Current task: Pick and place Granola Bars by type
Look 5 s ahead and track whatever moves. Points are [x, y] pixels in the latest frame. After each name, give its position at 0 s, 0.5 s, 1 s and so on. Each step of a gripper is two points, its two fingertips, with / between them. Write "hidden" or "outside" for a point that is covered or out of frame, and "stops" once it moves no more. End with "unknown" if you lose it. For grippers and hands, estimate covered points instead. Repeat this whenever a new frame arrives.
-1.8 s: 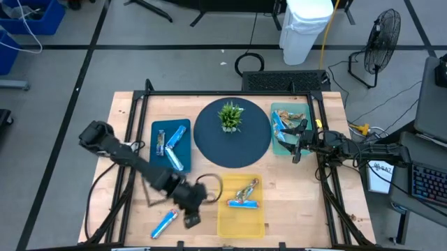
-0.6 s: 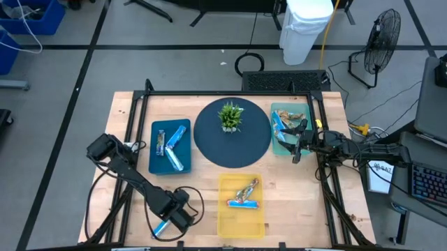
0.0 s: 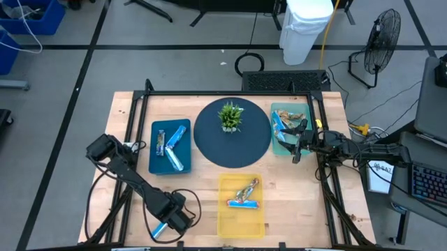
blue-wrapped granola bar: [164, 224] [164, 224] [164, 224] [165, 223] [165, 223] [171, 222] [190, 210] [209, 196] [214, 185] [219, 175] [228, 172]
robot's left gripper: [167, 219]/[172, 222] [162, 223]/[167, 226] [164, 221]/[168, 225] [164, 222]/[168, 226] [165, 225]/[165, 225] [172, 223]/[172, 223] [198, 213]/[198, 213] [223, 203]/[223, 203] [237, 203]/[237, 203] [222, 179]/[222, 179] [232, 174]/[232, 174]

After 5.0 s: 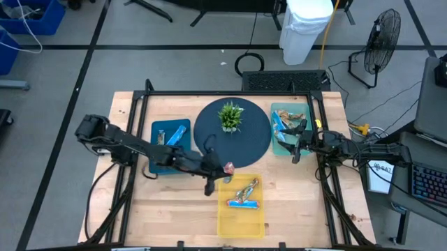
blue-wrapped granola bar: [228, 172] [232, 179] [232, 184] [233, 190] [233, 190] [242, 194] stops
robot's left gripper: [232, 174]/[232, 174] [237, 181]/[237, 181] [235, 188]/[235, 188] [234, 190]/[234, 193] [235, 189]/[234, 194] [235, 188]/[235, 193] [234, 191]/[233, 196] [222, 181]/[221, 186] [205, 170]/[205, 175] [191, 163]/[191, 168] [184, 160]/[183, 165]

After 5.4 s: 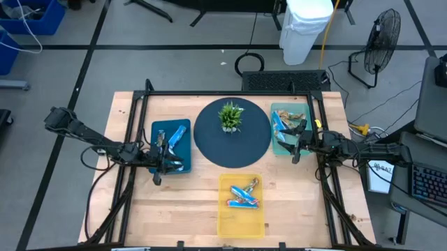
robot's left gripper: [184, 161]/[183, 166] [179, 158]/[178, 163] [176, 154]/[175, 159] [174, 152]/[174, 157] [174, 160]/[173, 165] [177, 147]/[176, 152] [177, 138]/[177, 143] [176, 135]/[177, 140] stops

